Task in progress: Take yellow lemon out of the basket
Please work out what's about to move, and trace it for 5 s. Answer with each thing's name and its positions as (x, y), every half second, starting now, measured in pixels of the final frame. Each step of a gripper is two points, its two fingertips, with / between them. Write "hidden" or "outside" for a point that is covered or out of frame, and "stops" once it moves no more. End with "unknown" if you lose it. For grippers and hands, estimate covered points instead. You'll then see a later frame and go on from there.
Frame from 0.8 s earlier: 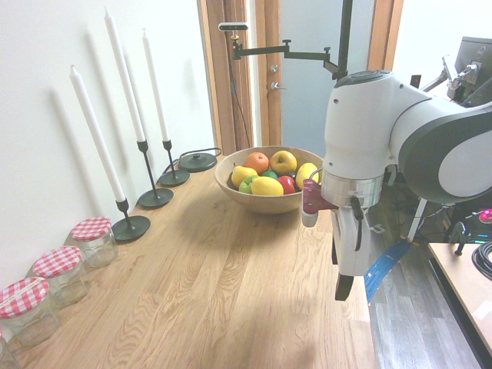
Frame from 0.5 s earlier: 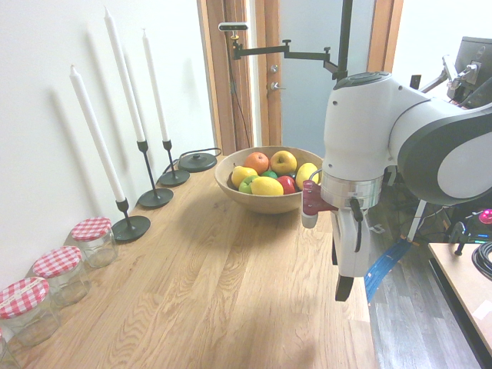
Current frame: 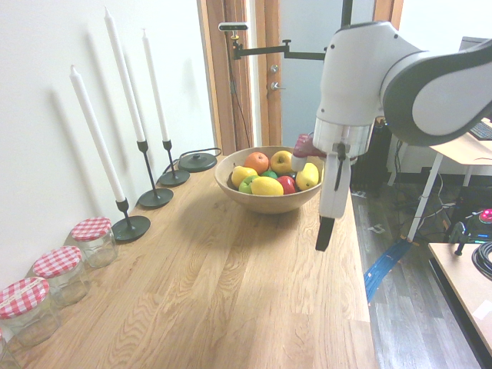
yellow lemon: (267, 188) (267, 188) (267, 188) (264, 189) (260, 190) (259, 190) (259, 190) (260, 191) (252, 193) (243, 196) (239, 236)
yellow pear: (244, 178) (244, 178) (244, 178) (243, 174) (240, 170) (239, 167) (238, 165) (237, 163) (237, 166) (237, 169) hidden
gripper: (323, 224)/(321, 249) (317, 179)/(314, 198) (302, 162)/(298, 176) (282, 168)/(277, 182) (272, 176)/(267, 190) (268, 188)/(262, 203) (267, 190)/(261, 204) (266, 192)/(261, 203) (261, 177)/(258, 186) (252, 154)/(249, 163) (244, 233)/(242, 253)

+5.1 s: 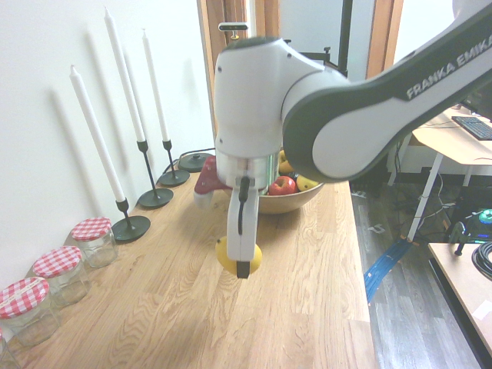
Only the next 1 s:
yellow lemon: (239, 255) (243, 276) (245, 284)
gripper: (245, 249)/(243, 270) (248, 272)/(244, 292) (248, 275)/(243, 295)

